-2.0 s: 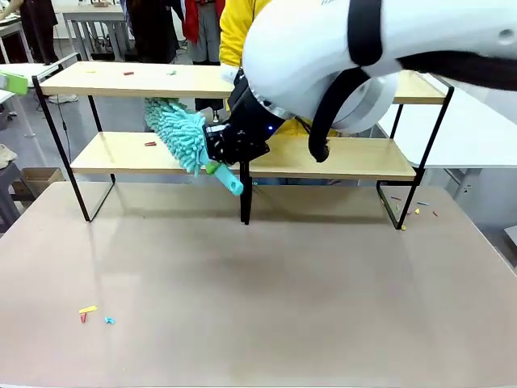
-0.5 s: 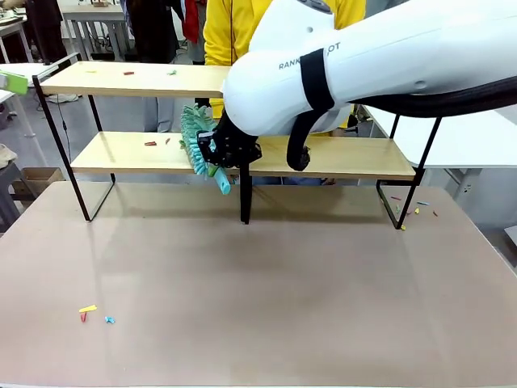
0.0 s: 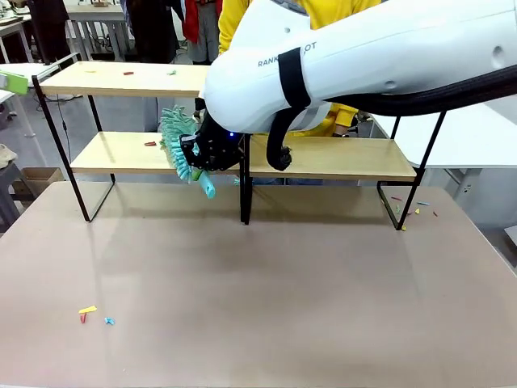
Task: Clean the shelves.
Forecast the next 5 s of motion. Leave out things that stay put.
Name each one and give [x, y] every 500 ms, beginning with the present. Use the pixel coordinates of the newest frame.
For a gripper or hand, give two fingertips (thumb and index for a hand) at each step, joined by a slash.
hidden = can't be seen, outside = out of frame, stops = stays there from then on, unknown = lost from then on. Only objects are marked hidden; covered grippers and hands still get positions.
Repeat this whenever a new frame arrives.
turquoise duster with flat handle: [183, 148] [174, 146] [157, 151] [149, 170] [150, 177] [180, 179] [251, 191] [328, 178] [351, 149] [425, 70] [491, 18]
turquoise fluffy duster: [245, 178] [254, 177] [255, 176] [286, 131] [270, 46] [218, 26] [165, 35] [110, 37] [80, 26] [96, 17] [161, 33]
small red clip: [150, 144] [144, 144] [124, 149] [107, 211] [100, 251] stops
small green clip: [163, 145] [152, 145] [128, 152] [114, 211] [107, 249] stops
small salmon-pink clip: hidden hidden hidden [53, 311] [52, 332] [52, 346] stops
small red clip: [128, 73] [128, 73] [128, 73] [128, 73] [128, 73] [128, 73] [122, 73] hidden [64, 234] stops
small pale green clip: [172, 73] [172, 73] [172, 73] [172, 73] [172, 73] [172, 73] [150, 73] hidden [107, 218] [104, 220] [103, 221]
small yellow clip: [90, 72] [90, 72] [90, 72] [90, 72] [90, 72] [90, 72] [90, 72] hidden [69, 70] stops
hand on the left: outside outside outside [249, 74]/[244, 82] [227, 34]/[222, 42] [196, 5]/[191, 14] [171, 3]/[166, 9] [138, 2]/[134, 7] [125, 2]/[120, 10] [139, 3]/[135, 11] [175, 9]/[169, 21]
robot's right gripper: [202, 177]/[197, 176] [196, 174]/[191, 174] [185, 178]/[180, 178] [196, 192]/[192, 193] [233, 179]/[232, 178] [264, 185]/[263, 183] [339, 207]/[339, 205] [423, 207]/[423, 204] [426, 211]/[426, 209] outside outside

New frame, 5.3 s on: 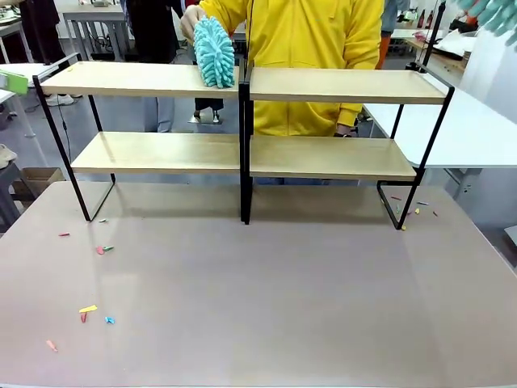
turquoise duster with flat handle: [505, 12] [507, 11] [507, 11] [504, 15] [481, 70] [430, 238] [402, 255] [393, 280] [391, 291] stops
turquoise fluffy duster: [212, 50] [155, 47] [93, 35] [112, 26] [232, 108] hidden hidden hidden hidden hidden [262, 178]
small yellow clip: [69, 70] [69, 70] hidden [71, 193] stops
hand on the left: [202, 15]/[194, 31] [162, 10]/[166, 23] [136, 9]/[131, 18] [139, 18]/[132, 26] [181, 91]/[174, 97] [233, 176]/[229, 181] [231, 177]/[226, 182] [235, 176]/[231, 182] [242, 174]/[239, 181] [250, 170]/[247, 179] [258, 166]/[255, 177]
hand on the right: [333, 165]/[336, 176] [333, 165]/[336, 176] [335, 165]/[338, 176] [334, 167]/[337, 177] [327, 173]/[330, 181] [326, 174]/[330, 182] [328, 177]/[334, 183] [327, 176]/[331, 182] [330, 176]/[333, 182] [337, 176]/[340, 182] [344, 175]/[348, 183]
robot's left gripper: [21, 86]/outside [21, 86]/outside [21, 86]/outside [21, 86]/outside [54, 116]/[39, 111] [90, 173]/[92, 199] [100, 183]/[101, 212] [91, 177]/[93, 206] stops
robot's right gripper: outside outside outside outside outside outside [476, 273]/[477, 273] [488, 267]/[491, 265] outside outside outside

